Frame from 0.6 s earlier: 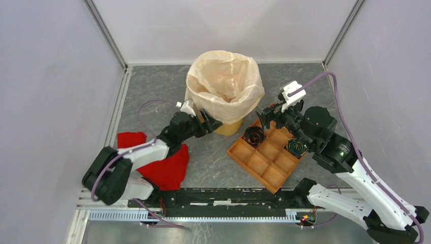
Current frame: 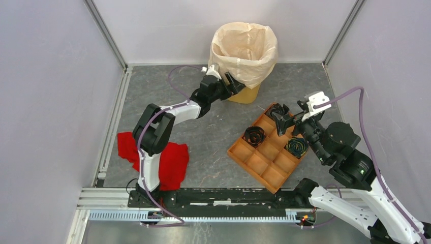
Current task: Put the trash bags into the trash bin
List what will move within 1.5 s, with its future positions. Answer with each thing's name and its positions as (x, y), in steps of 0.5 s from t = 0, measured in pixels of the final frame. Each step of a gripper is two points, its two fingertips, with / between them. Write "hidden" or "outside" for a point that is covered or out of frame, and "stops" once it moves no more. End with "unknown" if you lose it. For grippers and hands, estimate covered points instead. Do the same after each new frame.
robot's left gripper: (233, 91)/(244, 86) (219, 103)/(231, 99) (169, 65)/(188, 67) (149, 70)/(170, 71)
robot's right gripper: (272, 111)/(296, 101) (295, 111)/(322, 105) (311, 104)/(340, 98) (313, 103)/(342, 98)

